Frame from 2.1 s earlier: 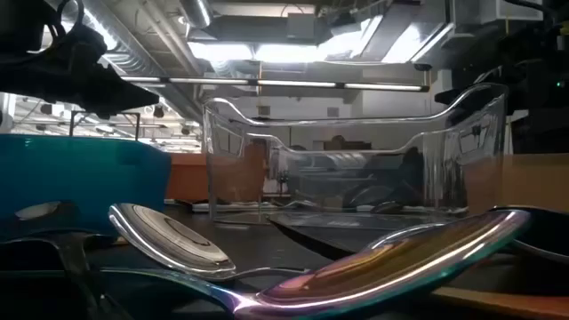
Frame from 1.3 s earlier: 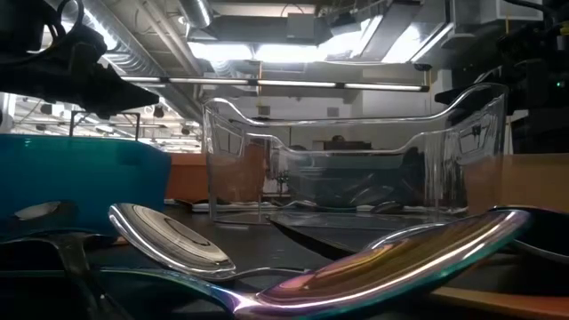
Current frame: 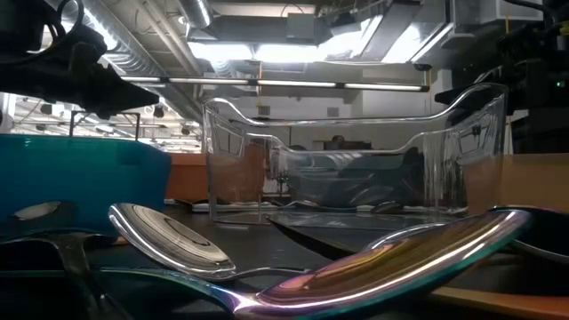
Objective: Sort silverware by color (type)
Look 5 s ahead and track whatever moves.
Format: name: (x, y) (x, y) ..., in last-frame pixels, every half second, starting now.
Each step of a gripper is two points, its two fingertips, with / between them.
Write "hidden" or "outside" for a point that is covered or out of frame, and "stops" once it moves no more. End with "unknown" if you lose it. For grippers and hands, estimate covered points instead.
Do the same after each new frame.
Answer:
right gripper: (435, 97)/(437, 100) (435, 96)/(437, 99) (440, 65)/(437, 70) (441, 50)/(438, 66) (444, 66)/(438, 79) (449, 100)/(435, 109) (457, 140)/(435, 142) (459, 166)/(433, 164) (457, 182)/(429, 179) (457, 186)/(429, 183) (457, 188)/(429, 184)

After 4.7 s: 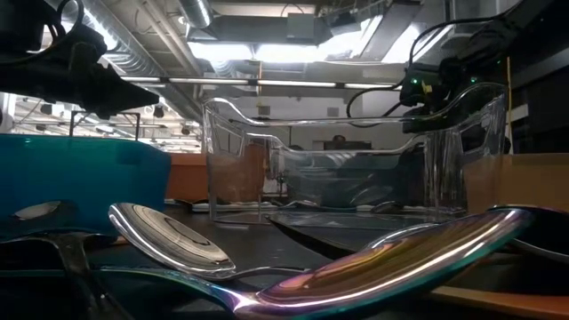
dark metal spoon: (418, 209) (418, 209) (418, 209) (418, 209) (418, 209) (416, 208) hidden hidden hidden (482, 153) (505, 146)
right gripper: (457, 187)/(429, 183) (457, 188)/(429, 185) (457, 190)/(429, 187) (452, 202)/(426, 198) (446, 210)/(427, 206) (439, 210)/(430, 207) (447, 204)/(442, 202) (465, 197)/(461, 196) (474, 187)/(470, 186) (489, 167)/(485, 166) (528, 150)/(524, 149)

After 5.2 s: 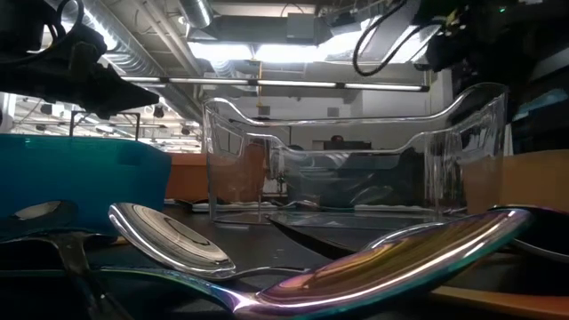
dark metal spoon: (521, 142) (538, 137) (544, 134) (512, 111) (455, 76) (370, 57) (355, 132) (347, 168) (345, 176) (342, 184) hidden
left gripper: (160, 98)/(156, 100) (160, 98)/(156, 100) (160, 98)/(156, 100) (160, 98)/(156, 100) (160, 98)/(156, 100) (160, 98)/(156, 100) (160, 98)/(156, 100) (160, 98)/(156, 99) (160, 97)/(156, 99) (160, 97)/(156, 99) (159, 60)/(156, 63)
right gripper: (549, 146)/(544, 145) outside outside outside (453, 60)/(449, 59) (380, 60)/(377, 60) (361, 136)/(358, 135) (354, 171)/(350, 169) (354, 178)/(349, 176) (354, 185)/(348, 182) (362, 166)/(355, 164)

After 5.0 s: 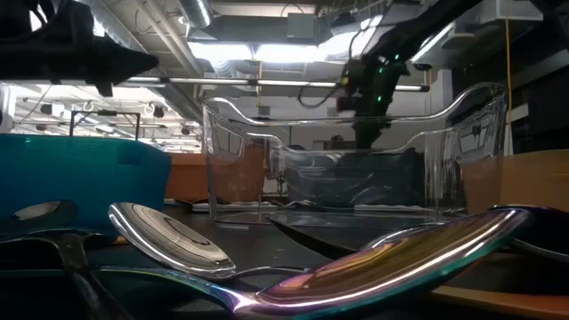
left gripper: (159, 60)/(156, 63) (158, 20)/(156, 26) (201, 15)/(198, 22) (212, 78)/(207, 81) (196, 127)/(192, 128) (181, 176)/(177, 175) (157, 191)/(165, 188) (153, 199)/(163, 195) (151, 201)/(162, 196) (160, 205)/(169, 200) (163, 206)/(168, 202)
right gripper: (362, 166)/(355, 164) (357, 99)/(353, 97) (372, 63)/(367, 61) stops

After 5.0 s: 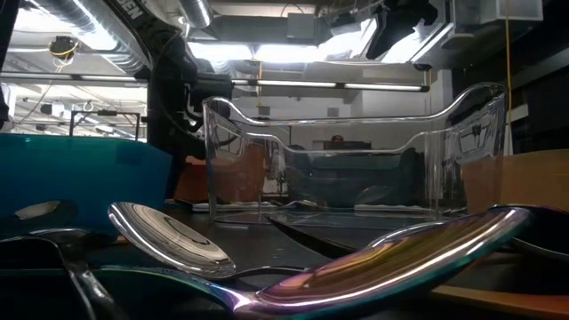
copper-toned spoon: (172, 204) (172, 204) (176, 196) (195, 156) (215, 115) (213, 115) (206, 145) hidden hidden hidden hidden
left gripper: (163, 206)/(168, 202) (164, 205)/(166, 204) (168, 198)/(170, 196) (189, 159)/(191, 157) (210, 120)/(212, 118) (207, 119)/(210, 118) (202, 152)/(205, 151) (200, 168)/(203, 166) (198, 184)/(201, 182) stops
right gripper: (372, 60)/(367, 58) (378, 58)/(374, 57) (403, 59)/(399, 58) (410, 88)/(405, 86) (415, 111)/(409, 108) (414, 109)/(408, 108) (413, 109)/(408, 108) (413, 109)/(408, 108) (413, 109)/(408, 108) (414, 113)/(409, 112) (414, 126)/(408, 124)

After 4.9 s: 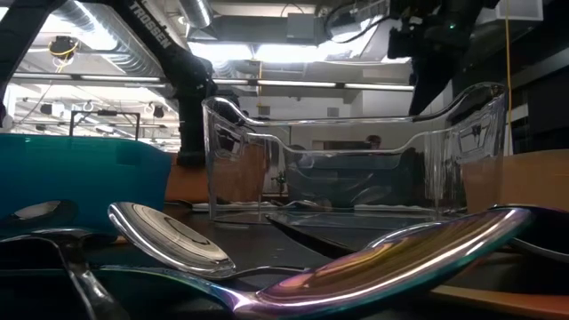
silver utensil: (391, 208) (391, 208) (391, 208) (391, 208) (391, 208) (391, 208) (391, 208) (391, 208) (391, 208) (387, 203) (378, 189)
left gripper: (196, 188)/(202, 185) (196, 188)/(202, 185) (196, 188)/(202, 185) (196, 188)/(202, 185) (196, 188)/(202, 185) (196, 188)/(202, 185) (196, 188)/(202, 185) (196, 188)/(202, 185) (195, 188)/(205, 185) (197, 178)/(208, 175) (203, 153)/(213, 151)
right gripper: (414, 117)/(409, 116) (410, 159)/(404, 156) (407, 189)/(399, 185) (405, 201)/(395, 196) (407, 206)/(394, 200) (406, 209)/(391, 202) (405, 209)/(390, 203) (405, 210)/(390, 204) (401, 211)/(390, 206) (394, 206)/(386, 202) (383, 193)/(377, 190)

